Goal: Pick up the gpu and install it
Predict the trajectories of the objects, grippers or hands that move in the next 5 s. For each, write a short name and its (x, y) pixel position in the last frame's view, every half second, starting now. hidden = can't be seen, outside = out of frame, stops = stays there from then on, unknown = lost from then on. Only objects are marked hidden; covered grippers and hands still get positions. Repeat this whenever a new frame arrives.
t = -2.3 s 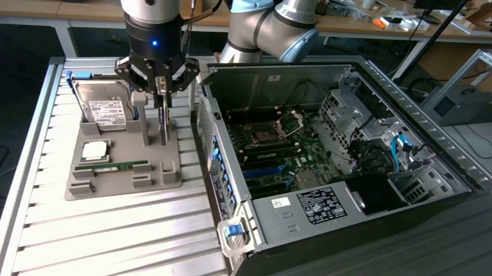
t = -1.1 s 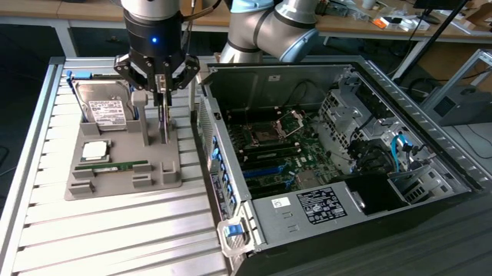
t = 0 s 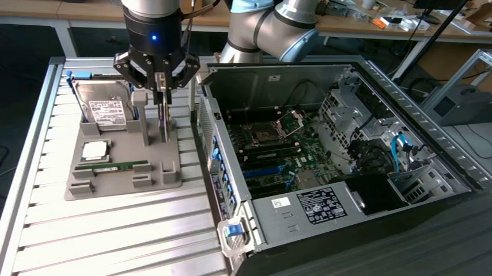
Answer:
graphics card: (164, 112) (164, 111) (163, 110) (163, 109) (163, 108) (163, 107) (163, 106) (163, 105) stops

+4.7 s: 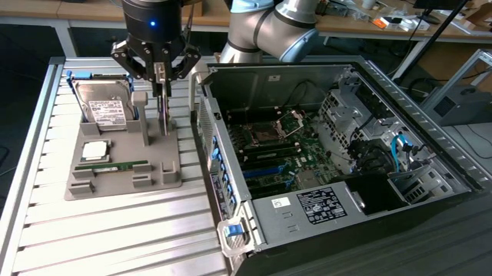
graphics card: (163, 103) (163, 101) (163, 100) (163, 99) (163, 98) (162, 96) (162, 96) (162, 95) stops

